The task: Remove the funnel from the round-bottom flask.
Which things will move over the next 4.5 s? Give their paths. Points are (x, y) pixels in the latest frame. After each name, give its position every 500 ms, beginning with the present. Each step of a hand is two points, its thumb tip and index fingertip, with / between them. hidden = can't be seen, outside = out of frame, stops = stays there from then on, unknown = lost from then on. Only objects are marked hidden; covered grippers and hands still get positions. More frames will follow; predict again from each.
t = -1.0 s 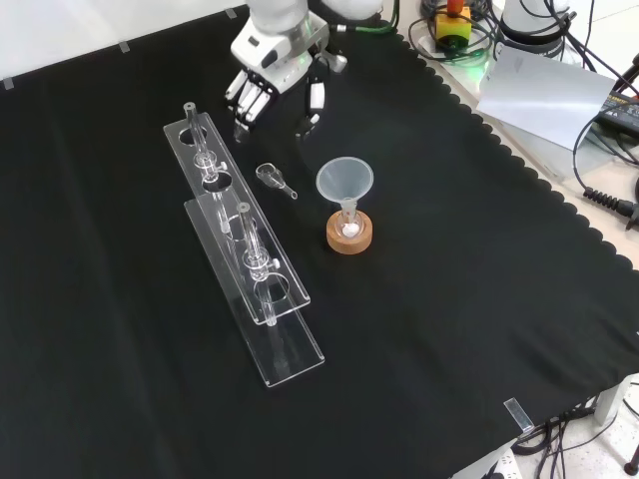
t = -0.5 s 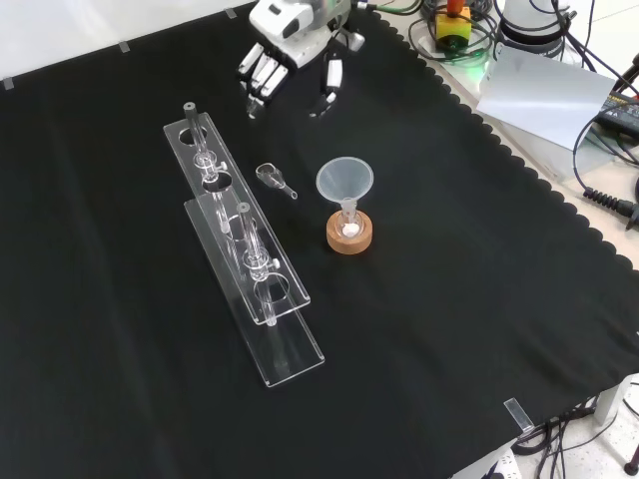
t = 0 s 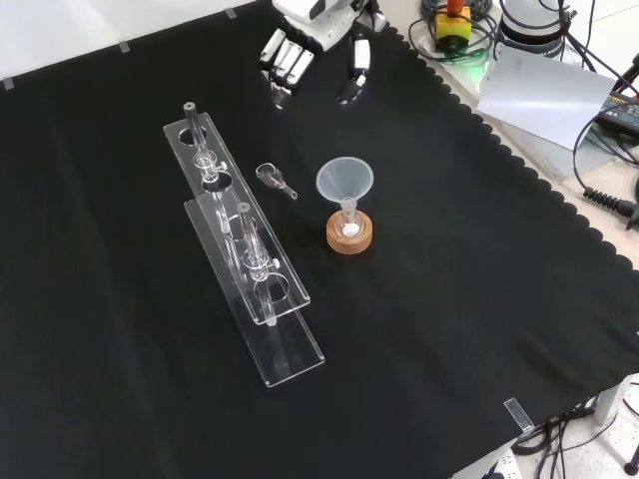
translucent plastic funnel: (345, 186) (345, 186) (345, 186) (345, 186) (346, 186) (347, 185) (349, 185) (349, 181) (348, 173) (348, 164)
white five-fingered robot hand: (341, 101)/(281, 105) (376, 107)/(310, 123) (389, 125)/(316, 148) (398, 141)/(324, 171) (400, 159)/(329, 195) (394, 163)/(330, 202) (388, 167)/(331, 208) (384, 167)/(331, 209) (384, 159)/(329, 200) (383, 152)/(328, 190)

